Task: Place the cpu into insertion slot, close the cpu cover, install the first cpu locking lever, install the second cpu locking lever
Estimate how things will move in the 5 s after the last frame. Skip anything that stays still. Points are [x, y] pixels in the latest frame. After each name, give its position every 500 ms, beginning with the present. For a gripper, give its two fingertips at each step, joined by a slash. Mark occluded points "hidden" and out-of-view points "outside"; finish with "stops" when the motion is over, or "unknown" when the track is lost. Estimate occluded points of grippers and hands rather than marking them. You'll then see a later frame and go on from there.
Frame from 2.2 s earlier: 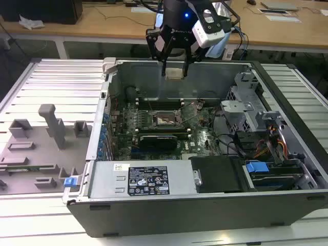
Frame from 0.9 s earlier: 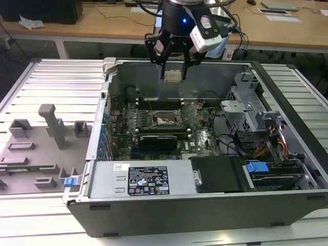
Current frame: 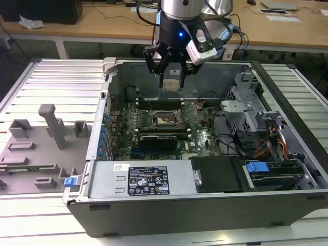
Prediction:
silver CPU chip: [171, 85] [171, 88] [170, 90] [170, 92] [171, 93] [171, 94] [171, 95] [171, 96] stops
gripper: [180, 87]/[162, 86] [179, 89]/[162, 89] [179, 92]/[162, 92] [179, 94]/[162, 93] [179, 95]/[163, 93] [180, 97]/[163, 93] [180, 98]/[164, 94] [180, 99]/[165, 94] [180, 101]/[166, 94] stops

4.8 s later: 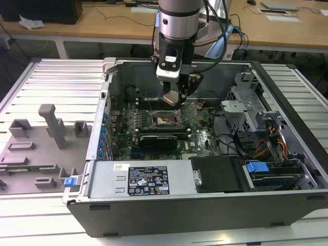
silver CPU chip: [171, 97] [171, 98] [171, 99] [171, 100] [171, 100] [171, 101] [171, 102] [170, 104] [170, 107] [169, 109] [168, 110]
gripper: [180, 103]/[168, 95] [180, 104]/[169, 95] [180, 105]/[170, 96] [179, 106]/[171, 96] [179, 107]/[171, 96] [178, 108]/[173, 97] [177, 109]/[174, 98] [176, 111]/[174, 100] [175, 115]/[173, 104] [174, 115]/[172, 105] [173, 116]/[171, 106]

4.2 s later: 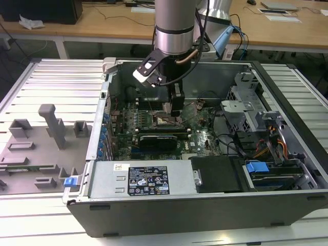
silver CPU chip: [170, 108] [169, 109] [168, 110] [167, 111] [167, 113] [166, 113] [165, 114] [165, 115] [165, 116] stops
gripper: [175, 115]/[173, 104] [174, 116]/[171, 105] [172, 117]/[170, 107] [171, 118]/[169, 108] [170, 120]/[168, 109] [169, 120]/[167, 109] [169, 120]/[167, 110] [168, 122]/[167, 111] [168, 122]/[167, 112] stops

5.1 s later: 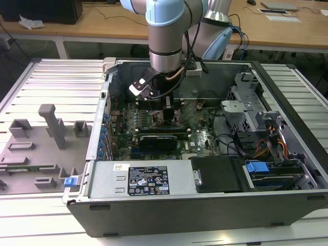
gripper: [168, 124]/[166, 114] [168, 124]/[166, 114] [168, 125]/[166, 113] [168, 125]/[166, 113] [168, 124]/[166, 112] [168, 123]/[166, 113] [167, 121]/[167, 116] [167, 119]/[167, 118] [167, 119]/[167, 118] [167, 117]/[167, 117] [168, 114]/[168, 114]

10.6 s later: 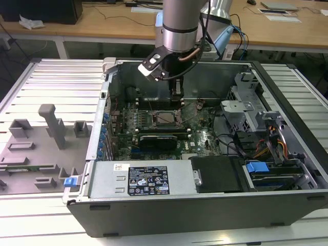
metal CPU socket cover: [188, 112] [188, 112] [188, 112] [188, 112] [188, 112] [188, 112] [188, 112] [188, 112] [185, 112] [183, 111] [181, 110]
gripper: [173, 106]/[173, 105] [180, 106]/[180, 105] [188, 106]/[188, 105] [190, 105]/[190, 105] [195, 105]/[195, 105] [200, 105]/[200, 105] [201, 107]/[201, 107] [201, 109]/[200, 109] [199, 109]/[199, 109] [194, 109]/[194, 109] [189, 109]/[189, 109]

